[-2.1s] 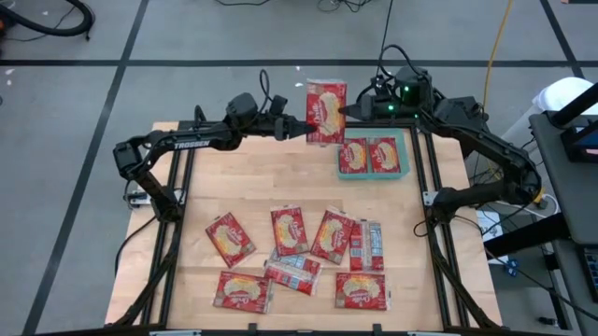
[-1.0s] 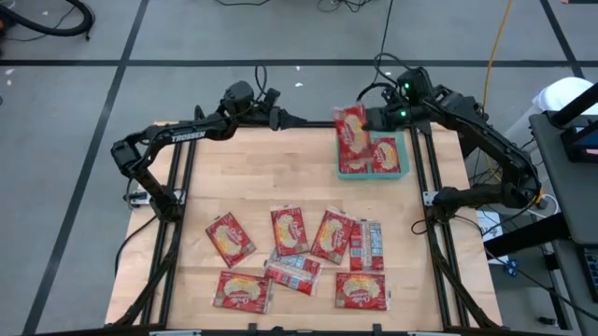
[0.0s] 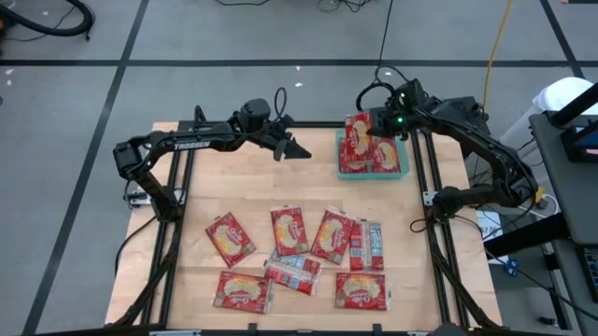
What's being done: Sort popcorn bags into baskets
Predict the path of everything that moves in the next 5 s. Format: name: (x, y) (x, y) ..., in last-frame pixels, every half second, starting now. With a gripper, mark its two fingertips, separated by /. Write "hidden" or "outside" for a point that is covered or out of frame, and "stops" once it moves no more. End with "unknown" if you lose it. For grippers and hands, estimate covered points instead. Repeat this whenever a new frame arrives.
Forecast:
red popcorn bag: (359, 139) (352, 146) (351, 153) (347, 157) (347, 158) (349, 160) (349, 160) (349, 160) (349, 160) (348, 160) (343, 160)
robot's left gripper: (311, 156)/(311, 156) (311, 155)/(311, 155) (310, 154)/(310, 155) (311, 153)/(311, 154) (311, 153)/(311, 153) (308, 152)/(309, 153) (307, 155)/(307, 156) (313, 171)/(313, 171) stops
robot's right gripper: (366, 133)/(366, 133) (361, 140)/(361, 140) (360, 149)/(360, 149) (353, 152)/(353, 152) (353, 146)/(356, 147) (366, 140)/(370, 141) (359, 144)/(359, 144) (353, 147)/(353, 147) (368, 158)/(368, 158) (360, 161)/(360, 161) (357, 157)/(357, 157)

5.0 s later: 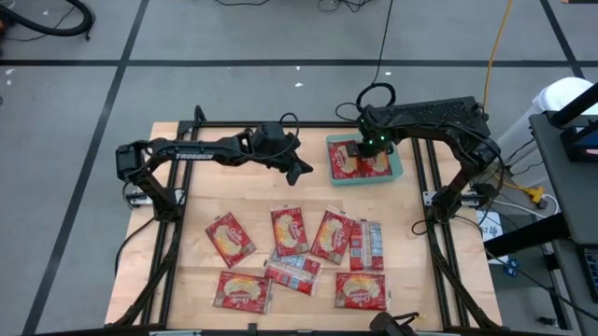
robot's left gripper: (312, 168)/(312, 170) (311, 168)/(311, 169) (309, 170)/(309, 171) (307, 171)/(308, 172) (307, 171)/(307, 172) (307, 171)/(307, 172) (308, 175)/(308, 176) (306, 177)/(307, 178) (261, 206)/(264, 209) (259, 216)/(271, 223) (270, 216)/(282, 220)
robot's right gripper: (357, 157)/(357, 157) (360, 156)/(360, 156) (360, 159)/(360, 159) (361, 158)/(361, 158) (362, 158)/(362, 158) (357, 161)/(357, 161) (365, 161)/(365, 161) (363, 155)/(363, 155) (355, 162)/(355, 162) (357, 168)/(357, 168) (358, 175)/(358, 175)

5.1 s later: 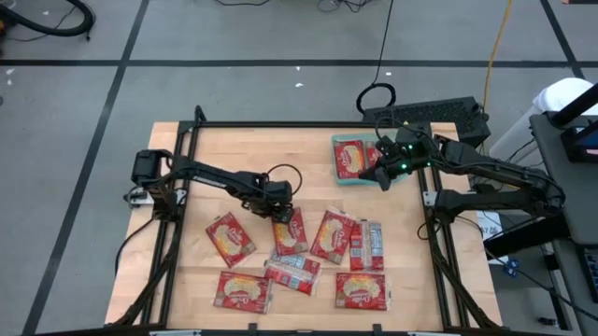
red popcorn bag: (290, 230) (292, 221) (293, 214) (293, 208) (295, 207) (296, 208) (297, 209) (298, 209) (300, 209) (304, 209) (308, 210)
robot's left gripper: (271, 216)/(281, 221) (287, 198)/(287, 199) (292, 166)/(292, 166) (278, 172)/(280, 173) (270, 181)/(276, 191) (275, 193)/(278, 202) (273, 194)/(278, 199) (272, 193)/(282, 202) (283, 196)/(284, 196) (291, 191)/(291, 191) (296, 195)/(296, 195)
robot's right gripper: (358, 177)/(358, 177) (358, 179)/(358, 179) (347, 166)/(347, 166) (337, 173)/(338, 173) (336, 182)/(337, 182) (335, 187)/(336, 188) (335, 190)/(336, 190) (336, 198)/(336, 198) (336, 195)/(337, 195) (334, 200)/(336, 200) (320, 202)/(324, 198)

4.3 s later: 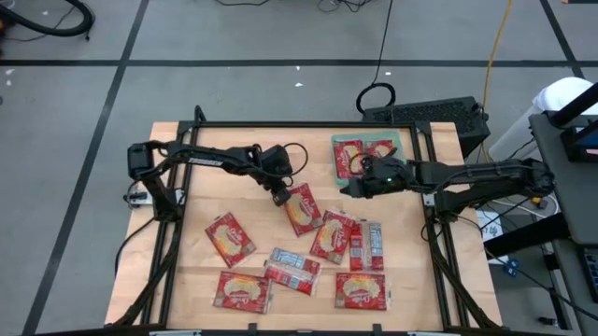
red popcorn bag: (302, 208) (306, 209) (310, 210) (313, 212) (319, 206) (332, 186) (336, 163) (335, 154) (339, 152) stops
robot's left gripper: (287, 193)/(287, 193) (295, 192)/(295, 192) (298, 198)/(298, 198) (301, 198)/(301, 198) (302, 178)/(302, 182) (302, 155)/(302, 162) (296, 139)/(302, 137) (322, 152)/(326, 149) (329, 149)/(330, 143) (324, 147)/(326, 142) (326, 140)/(326, 135)
robot's right gripper: (340, 192)/(341, 192) (323, 206)/(326, 204) (320, 199)/(324, 192) (314, 202)/(316, 197) (317, 201)/(317, 200) (337, 180)/(337, 180) (339, 167)/(339, 166) (334, 164)/(334, 164) (335, 161)/(335, 161) stops

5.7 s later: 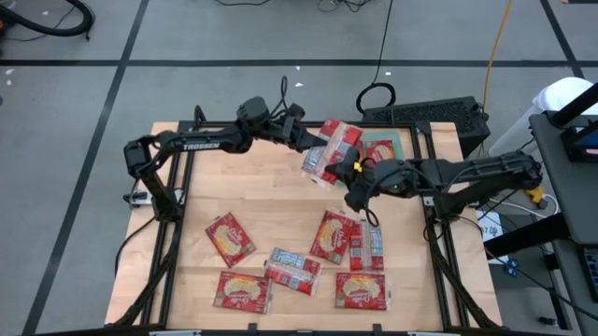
red popcorn bag: (332, 153) (315, 112) (310, 96) (316, 98) (317, 92) (318, 90) (320, 93) (341, 102) (365, 121) (376, 135) (381, 145)
robot's left gripper: (326, 142)/(326, 142) (304, 95)/(303, 94) (304, 93)/(303, 93) (312, 97)/(311, 97) (309, 88)/(308, 88) (312, 89)/(312, 89) (314, 91)/(313, 91) (306, 89)/(303, 90) (303, 98)/(300, 97) (310, 110)/(309, 111) (314, 127)/(314, 130)
robot's right gripper: (328, 170)/(327, 168) (332, 157)/(337, 150) (340, 113)/(344, 111) (330, 121)/(335, 119) (336, 118)/(345, 113) (333, 111)/(338, 108) (333, 113)/(333, 113) (351, 119)/(351, 119) (378, 142)/(378, 142) (396, 149)/(396, 148) (397, 152)/(397, 152)

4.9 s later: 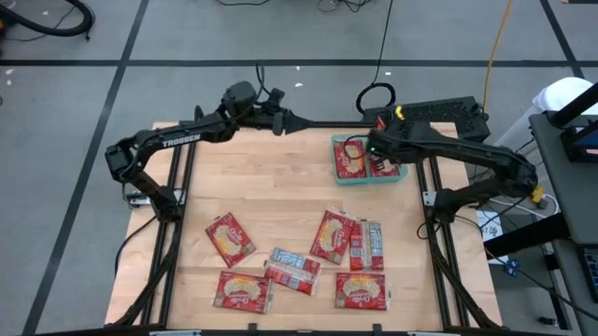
red popcorn bag: (381, 143) (382, 153) stops
robot's left gripper: (313, 124)/(313, 125) (311, 139)/(311, 143) (310, 140)/(310, 144) (307, 135)/(308, 138) (305, 141)/(306, 143) (305, 142)/(306, 146) (302, 147)/(305, 151) (301, 148)/(303, 152) (271, 174)/(277, 179) (249, 197)/(257, 204) (239, 217)/(248, 223)
robot's right gripper: (396, 151)/(397, 151) (395, 157)/(395, 157) (386, 167)/(392, 164) (382, 162)/(394, 159) (384, 154)/(395, 153) (371, 159)/(375, 159) (380, 157)/(380, 157) (374, 149)/(374, 149) (363, 163)/(363, 163) (356, 181)/(356, 181) (356, 189)/(356, 189)

